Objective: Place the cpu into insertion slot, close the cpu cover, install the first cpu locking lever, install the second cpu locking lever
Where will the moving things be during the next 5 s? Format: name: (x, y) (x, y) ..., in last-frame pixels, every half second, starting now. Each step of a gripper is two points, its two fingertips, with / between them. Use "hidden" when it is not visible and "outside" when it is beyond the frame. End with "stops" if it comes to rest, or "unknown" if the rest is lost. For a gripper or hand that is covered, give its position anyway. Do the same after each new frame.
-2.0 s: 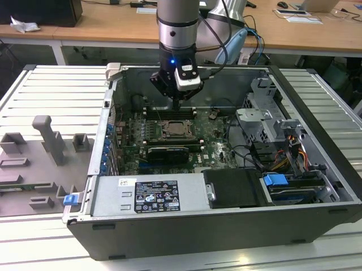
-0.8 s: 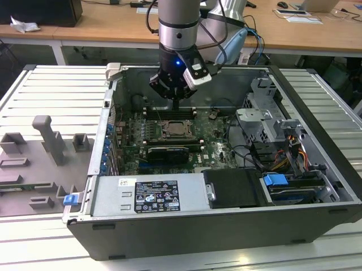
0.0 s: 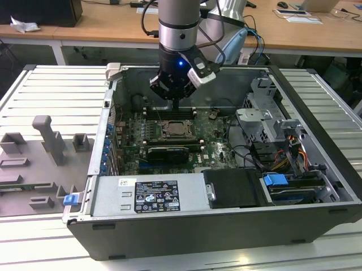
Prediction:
gripper: (175, 111)/(175, 111) (175, 111)/(174, 111) (173, 111)/(173, 111) (170, 111)/(169, 111) (165, 111)/(165, 111) (164, 111)/(163, 111) (151, 111)/(150, 112) (150, 110)/(150, 111) (150, 109)/(150, 109) (151, 109)/(151, 109) (153, 109)/(153, 109)

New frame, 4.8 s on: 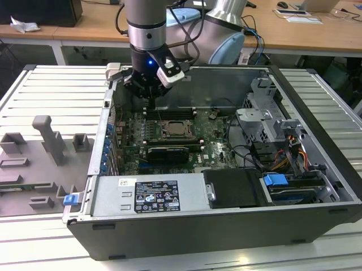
thin metal cpu locking lever: (159, 115) (161, 114) (163, 114) (168, 115) (173, 116) stops
gripper: (152, 109)/(152, 109) (155, 109)/(155, 109) (159, 109)/(158, 109) (162, 109)/(161, 109) (167, 109)/(166, 109) (167, 108)/(166, 108) (169, 110)/(169, 110) (172, 112)/(172, 112) (173, 113)/(172, 113) stops

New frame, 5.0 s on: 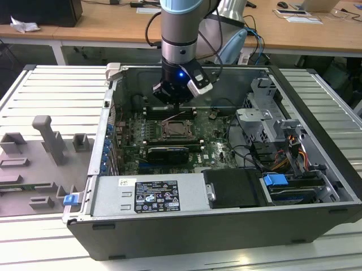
gripper: (175, 113)/(175, 113) (179, 113)/(178, 113) (180, 115)/(180, 115) (180, 116)/(180, 116) (180, 117)/(180, 117) stops

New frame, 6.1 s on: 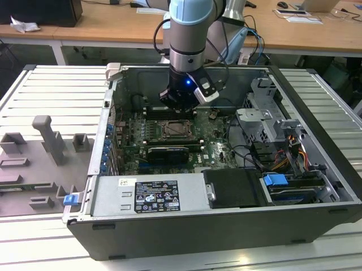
gripper: (182, 118)/(182, 118) (182, 119)/(182, 119) (182, 119)/(182, 119) (182, 120)/(182, 120) (182, 116)/(182, 116) (183, 112)/(183, 112) (184, 116)/(184, 116) (184, 119)/(184, 119) (184, 123)/(184, 123) (185, 125)/(184, 125) (185, 127)/(185, 127)

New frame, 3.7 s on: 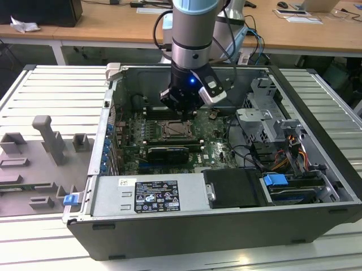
gripper: (184, 121)/(184, 121) (185, 124)/(184, 124) (185, 125)/(185, 125) (185, 128)/(185, 128) (185, 129)/(185, 129) (185, 130)/(185, 130) (185, 131)/(185, 131) (184, 133)/(184, 133) (177, 134)/(177, 134) (173, 135)/(173, 135) (170, 136)/(170, 136)

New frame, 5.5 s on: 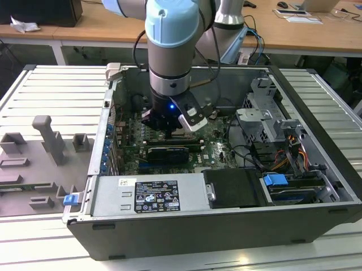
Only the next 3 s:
gripper: (169, 138)/(169, 138) (165, 139)/(165, 139) (164, 141)/(164, 141) (163, 142)/(163, 142) stops

